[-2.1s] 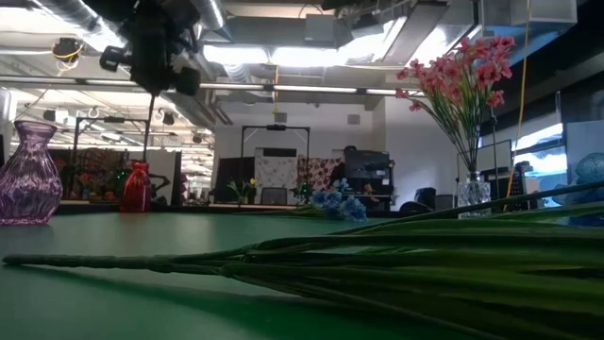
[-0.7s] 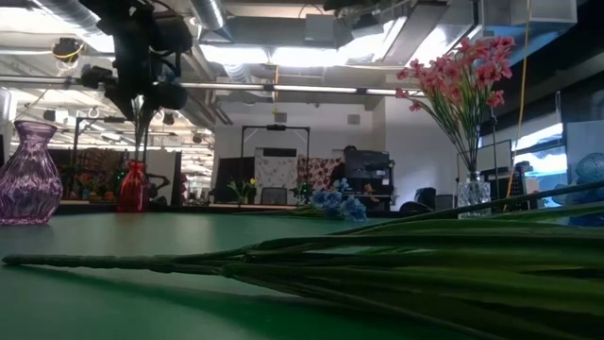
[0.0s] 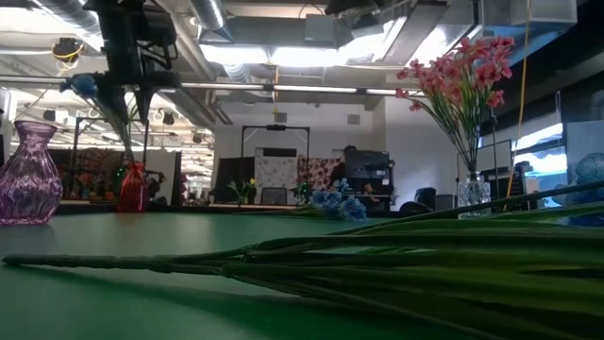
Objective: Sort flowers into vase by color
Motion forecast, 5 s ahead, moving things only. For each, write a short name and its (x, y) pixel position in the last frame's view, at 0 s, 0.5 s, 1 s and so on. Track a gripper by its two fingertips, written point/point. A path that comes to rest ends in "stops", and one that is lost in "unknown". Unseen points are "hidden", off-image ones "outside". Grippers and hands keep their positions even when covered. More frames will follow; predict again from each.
blue flower bunch: (115, 110) (106, 95) (108, 94) (112, 99) (122, 118) (117, 121) stops
robot's left gripper: (128, 124)/(143, 124) (130, 103)/(145, 102) (137, 102)/(152, 99) (143, 100)/(158, 97) (175, 89)/(188, 84) (226, 49)/(235, 39) (276, 77)/(283, 69) (295, 148)/(298, 146) (296, 171)/(301, 170) (292, 198)/(295, 199) (280, 217)/(282, 217)
robot's right gripper: outside/(328, 18) outside/(329, 16) outside/(329, 16) outside/(329, 16) outside/(329, 16) (322, 19)/(339, 33) (331, 36)/(349, 48) (378, 21)/(394, 31) (386, 28)/(400, 35) (386, 28)/(401, 38) (388, 29)/(403, 40)

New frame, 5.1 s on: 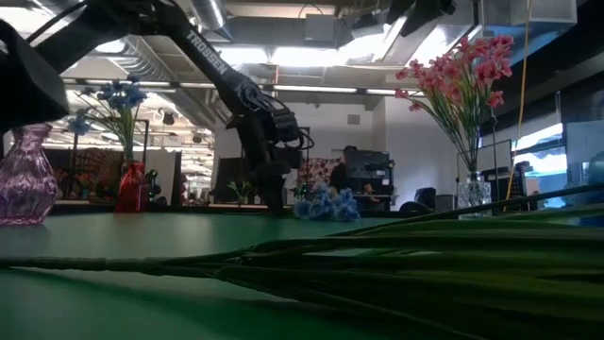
blue flower bunch: (315, 206) (314, 165) (269, 30) (238, 51) (208, 72) (177, 93) (199, 65) hidden hidden hidden hidden
robot's left gripper: (279, 218)/(281, 218) (286, 172)/(287, 172) (253, 57)/(253, 57) (224, 65)/(224, 65) (185, 92)/(185, 93) (170, 100)/(170, 101) (194, 83)/(194, 83) (270, 22)/(270, 22) outside outside outside
robot's right gripper: (388, 29)/(403, 40) (387, 28)/(398, 37) (373, 15)/(377, 25) outside outside outside outside outside/(333, 19) outside outside outside

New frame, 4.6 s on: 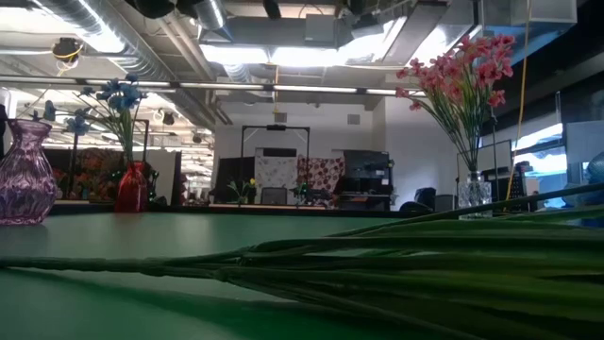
blue flower bunch: hidden hidden hidden hidden (202, 14) (190, 38) (175, 75) (168, 102) (167, 115) (168, 119) (169, 122)
robot's left gripper: outside outside outside outside outside (193, 43)/(194, 43) (166, 93)/(167, 93) (150, 121)/(151, 122) (150, 142)/(157, 144) (155, 139)/(172, 140) (156, 124)/(173, 122)
robot's right gripper: outside outside outside outside outside/(322, 8) outside outside outside/(351, 5) stops

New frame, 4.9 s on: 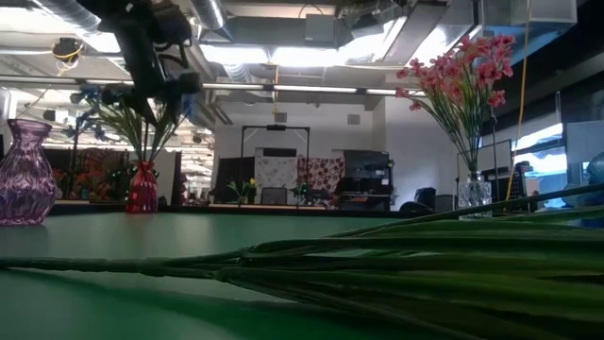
robot's left gripper: (158, 127)/(175, 125) (159, 126)/(176, 122) (159, 110)/(176, 105) (158, 116)/(176, 111) (167, 109)/(184, 106) (171, 93)/(186, 92) (179, 111)/(194, 110) (181, 102)/(195, 101) (188, 109)/(200, 104) (185, 103)/(194, 106) (190, 88)/(196, 91)
robot's right gripper: outside/(353, 8) outside/(353, 8) outside/(352, 8) outside/(354, 10) outside/(357, 13) outside/(360, 17) outside/(359, 17) outside/(358, 15) outside/(351, 20) stops

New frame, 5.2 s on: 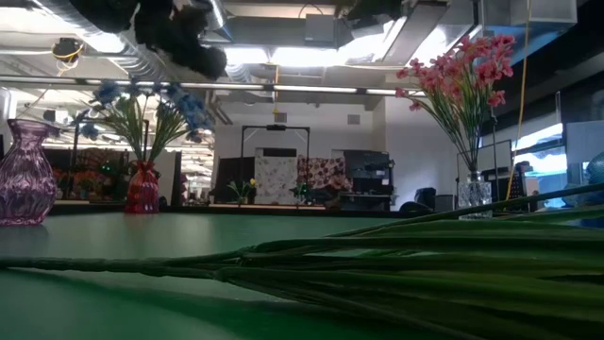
blue flower bunch with long green leaves: (457, 270) (457, 270) (457, 270) (457, 270) (457, 270) (457, 270) (457, 270) (456, 265) (454, 254) (368, 144) (242, 6)
robot's left gripper: (202, 67)/(207, 70) (242, 42)/(246, 39) outside outside outside outside (298, 101)/(289, 54) (357, 215)/(365, 214) (400, 290)/(414, 301) (348, 26)/(348, 26) (221, 6)/(222, 6)
robot's right gripper: outside/(349, 23) outside/(348, 23) outside/(344, 10) outside outside outside outside outside outside outside outside

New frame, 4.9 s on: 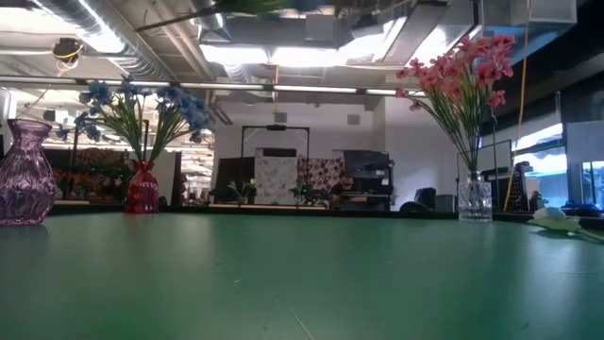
blue flower bunch with long green leaves: (255, 5) (196, 9) hidden hidden hidden hidden hidden (265, 3) (278, 5) (217, 32) (156, 59)
robot's left gripper: (244, 2)/(244, 2) outside outside outside outside outside outside outside outside (231, 20)/(232, 19) (165, 86)/(166, 86)
robot's right gripper: outside outside outside outside outside outside outside outside/(269, 2) (269, 5)/(271, 9) outside outside

